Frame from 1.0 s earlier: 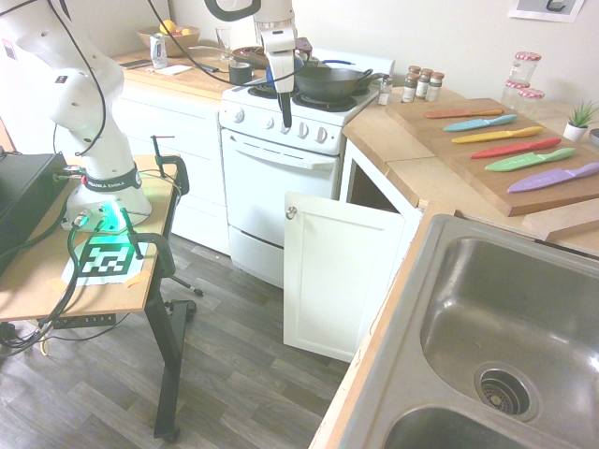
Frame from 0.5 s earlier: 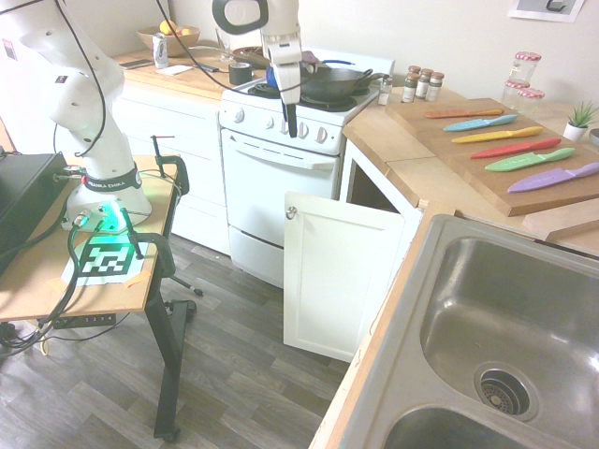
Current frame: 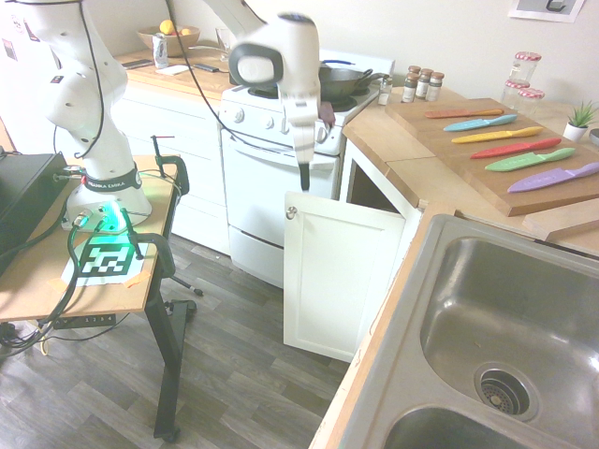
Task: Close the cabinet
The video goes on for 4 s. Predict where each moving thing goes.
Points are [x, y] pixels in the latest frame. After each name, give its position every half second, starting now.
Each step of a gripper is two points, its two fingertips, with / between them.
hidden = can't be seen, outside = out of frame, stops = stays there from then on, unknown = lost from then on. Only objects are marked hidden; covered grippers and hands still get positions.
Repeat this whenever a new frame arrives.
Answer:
white cabinet door: [337, 277] [337, 277] [337, 277] [337, 277] [337, 276] [338, 276] [339, 273] [348, 265] [358, 260]
gripper: [306, 187]/[304, 170] [312, 224]/[311, 205] [316, 235]/[313, 215] [318, 231]/[315, 215] [319, 223]/[316, 215] [317, 215]/[317, 215] [315, 208]/[315, 208] [324, 179]/[324, 179] [334, 177]/[334, 177]

